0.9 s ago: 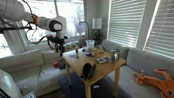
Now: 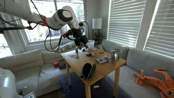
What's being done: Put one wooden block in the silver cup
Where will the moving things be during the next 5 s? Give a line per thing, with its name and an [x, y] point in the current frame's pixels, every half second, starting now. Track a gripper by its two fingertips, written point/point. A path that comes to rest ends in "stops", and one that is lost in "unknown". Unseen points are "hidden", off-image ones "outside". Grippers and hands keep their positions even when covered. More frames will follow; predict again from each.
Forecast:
small wooden block: [93, 55] [93, 55] [93, 55] [93, 55] [93, 55] [93, 55] [93, 55] [93, 55] [97, 48] [100, 44] [106, 43]
gripper: [87, 48]/[81, 49] [93, 47]/[86, 47] [94, 48]/[86, 48] [94, 48]/[86, 48] [98, 52]/[90, 52] [100, 55]/[92, 55] [97, 55]/[91, 56] [95, 56]/[93, 56] [99, 50]/[97, 50] [101, 47]/[99, 48] [108, 37]/[105, 38]

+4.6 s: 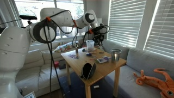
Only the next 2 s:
small wooden block: [100, 43] [108, 43] [115, 42] [116, 44] [117, 43]
gripper: [102, 45]/[100, 46] [110, 37]/[108, 37] [119, 41]/[116, 41] [114, 47]/[112, 47] [117, 45]/[114, 45]

